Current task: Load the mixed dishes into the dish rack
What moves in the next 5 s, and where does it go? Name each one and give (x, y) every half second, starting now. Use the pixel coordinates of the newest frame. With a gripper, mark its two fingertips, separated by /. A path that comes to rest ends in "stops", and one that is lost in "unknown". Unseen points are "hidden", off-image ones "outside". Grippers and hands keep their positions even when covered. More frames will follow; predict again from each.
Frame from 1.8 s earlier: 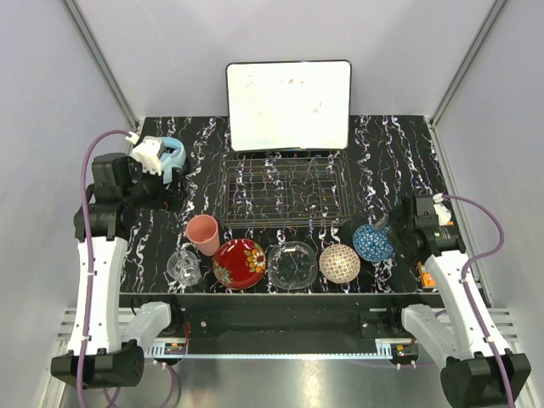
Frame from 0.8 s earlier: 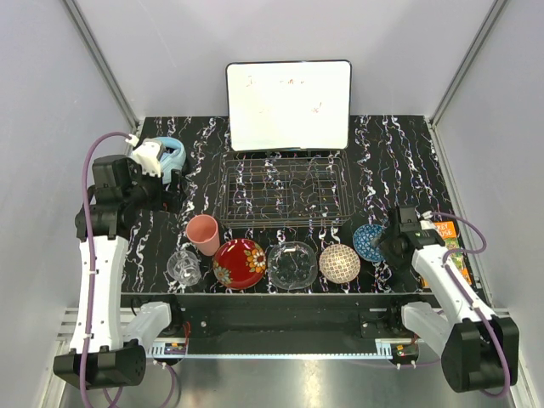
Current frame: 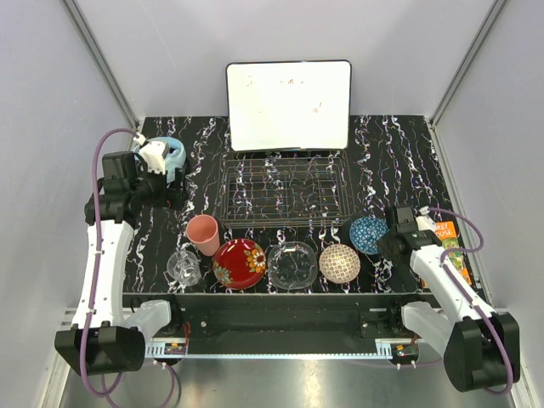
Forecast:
blue patterned bowl: (369, 235) (354, 211) (338, 186) (329, 172) (328, 177) hidden hidden (329, 182) stops
beige lattice-patterned bowl: (339, 263) (339, 263) (339, 263) (339, 263) (339, 263) (339, 263) (339, 263) (339, 263) (339, 263) (338, 262) (324, 245)
robot's left gripper: (158, 190)/(188, 196) (157, 191)/(187, 196) (157, 193)/(186, 197) (151, 195)/(181, 198) (148, 198)/(177, 201) stops
robot's right gripper: (380, 250)/(380, 250) (385, 217)/(385, 217) (372, 168)/(372, 168) (349, 166)/(349, 166) (340, 172)/(340, 172) (331, 172)/(343, 169) (331, 174)/(350, 169) (343, 225)/(369, 232) (341, 262)/(363, 271) (345, 273)/(364, 282) (352, 275)/(352, 275)

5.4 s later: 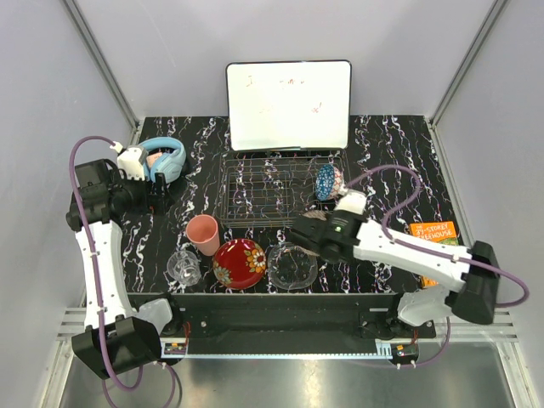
blue patterned bowl: (329, 182) hidden hidden (339, 182) (334, 174) (333, 170) hidden (332, 169) (332, 169) (330, 170) (326, 170)
beige lattice-patterned bowl: (314, 233) (321, 196) (325, 195) (327, 202) (326, 204) (327, 204) (330, 203) (332, 202) (332, 202) (332, 202) hidden
robot's right gripper: (337, 241)/(337, 241) (343, 199)/(343, 199) (355, 193)/(355, 193) (356, 197)/(356, 197) (352, 203)/(353, 203) (337, 199)/(357, 200) (347, 187)/(369, 192) (360, 205)/(380, 205) (350, 205)/(370, 205) (346, 204)/(366, 202) (327, 205)/(347, 202)

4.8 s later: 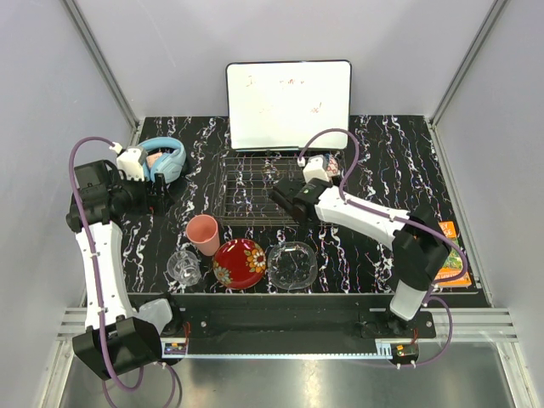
clear glass plate: (292, 265) (292, 265) (292, 265) (292, 265) (288, 262) (289, 261) (293, 227) (289, 166) (296, 156) (294, 160) (296, 166)
robot's right gripper: (330, 204)/(350, 201) (324, 209)/(345, 208) (312, 257)/(332, 258) (303, 268)/(320, 271) (305, 268)/(310, 269) (312, 268)/(312, 268) (317, 235)/(317, 235) (317, 161)/(317, 161) (311, 148)/(311, 148) (304, 151)/(304, 151) (307, 157)/(307, 157)

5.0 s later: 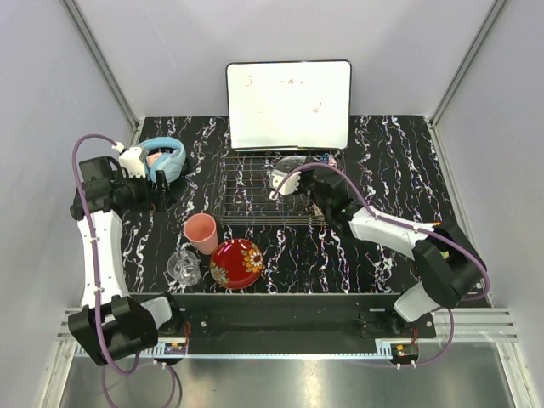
clear glass plate: (296, 166) (297, 171) (297, 175) (297, 178) (297, 178) (297, 178) (296, 175) (296, 173) (296, 173) hidden (296, 173)
red floral plate: (236, 263) (236, 263) (236, 263) (236, 263) (236, 263) (236, 263) (235, 264) (233, 264) (253, 254) (283, 170) (296, 181)
robot's left gripper: (148, 200)/(175, 201) (148, 200)/(175, 201) (148, 200)/(175, 200) (147, 199)/(175, 200) (146, 198)/(174, 200) (144, 195)/(173, 197) (142, 195)/(171, 198) (142, 195)/(171, 198) (149, 184)/(177, 186) (178, 175)/(204, 176) (178, 176)/(204, 176)
robot's right gripper: (307, 157)/(307, 157) (306, 164)/(306, 164) (311, 170)/(317, 159) (309, 169)/(322, 156) (279, 234)/(291, 227) (260, 262)/(273, 262) (255, 261)/(265, 262) (253, 267)/(253, 267) (272, 248)/(272, 248) (298, 161)/(298, 161) (299, 177)/(299, 177)

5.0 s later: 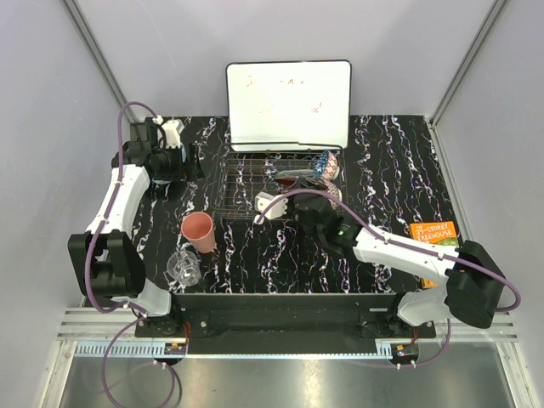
red floral plate: (298, 183) (296, 190) (295, 195) (291, 197) (291, 196) (292, 198) (296, 202) (298, 203) (301, 203) (305, 204) (307, 204)
wire dish rack: (280, 183) (280, 183) (280, 183) (280, 183) (280, 183) (281, 184) (281, 188) (283, 190) (286, 190) stops
robot's left gripper: (178, 176)/(204, 176) (178, 176)/(203, 176) (177, 176)/(203, 176) (182, 172)/(208, 173) (198, 180)/(223, 183) (206, 203)/(229, 212) (214, 204)/(236, 217) (215, 203)/(234, 220) (218, 201)/(235, 220) (221, 198)/(235, 218) (222, 198)/(235, 219)
robot's right gripper: (299, 178)/(299, 178) (298, 188)/(298, 188) (297, 195)/(298, 192) (298, 199)/(302, 190) (310, 183)/(318, 177) (320, 191)/(328, 186) (327, 200)/(334, 196) (330, 203)/(336, 199) (328, 209)/(333, 207) (327, 216)/(330, 214) (354, 198)/(365, 196)

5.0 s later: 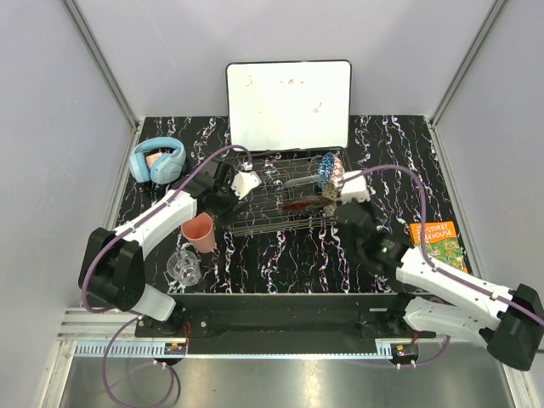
blue patterned bowl: (332, 169) (332, 169) (332, 169) (332, 173) (335, 181) (336, 184) (336, 184) (336, 184) (336, 184) (336, 184) hidden
beige lattice-patterned bowl: (336, 198) (336, 198) (336, 198) (336, 202) (336, 212) (336, 217) stops
clear glass plate: (302, 181) (302, 181) (302, 181) (302, 184) (303, 189) stops
red floral plate: (307, 204) (307, 204) (307, 204) (306, 207) (305, 212) stops
pink plastic cup: (199, 231) (199, 231) (199, 231) (199, 231) (199, 231) (199, 231) (199, 231) (199, 231) (190, 223) (195, 191) (201, 173)
robot's left gripper: (222, 198)/(235, 219) (222, 198)/(236, 218) (222, 198)/(236, 218) (221, 196)/(236, 216) (221, 195)/(235, 215) (211, 157)/(233, 177) (168, 199)/(190, 214) (176, 209)/(195, 220) (189, 221)/(189, 221) (165, 169)/(165, 169) (190, 169)/(190, 169)
robot's right gripper: (354, 197)/(365, 196) (352, 193)/(364, 193) (354, 207)/(366, 207) (353, 212)/(361, 213) (346, 228)/(357, 229) (337, 202)/(369, 207) (315, 191)/(342, 196) (313, 193)/(339, 198) (310, 196)/(335, 201) (273, 190)/(292, 194) (245, 180)/(248, 191)

